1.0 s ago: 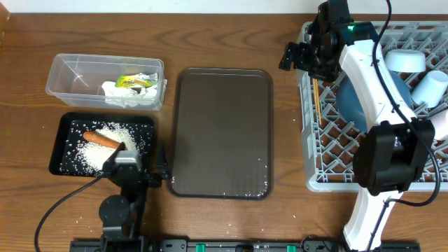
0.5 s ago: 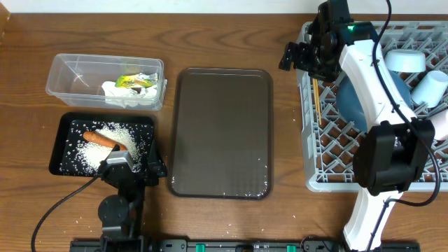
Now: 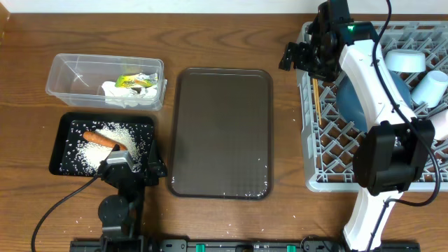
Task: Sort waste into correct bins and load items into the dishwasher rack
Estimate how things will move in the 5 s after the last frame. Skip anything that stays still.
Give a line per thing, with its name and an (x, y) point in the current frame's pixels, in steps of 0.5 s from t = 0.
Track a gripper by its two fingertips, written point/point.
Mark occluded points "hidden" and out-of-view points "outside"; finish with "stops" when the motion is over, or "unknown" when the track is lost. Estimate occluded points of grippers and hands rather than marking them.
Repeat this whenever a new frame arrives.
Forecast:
robot's right gripper: (280, 65)/(310, 75) (280, 65)/(310, 75) (279, 72)/(311, 76) (290, 52)/(332, 43) (316, 107)/(355, 101) (314, 140)/(352, 134) (320, 145)/(358, 141) (336, 142)/(375, 143) stops

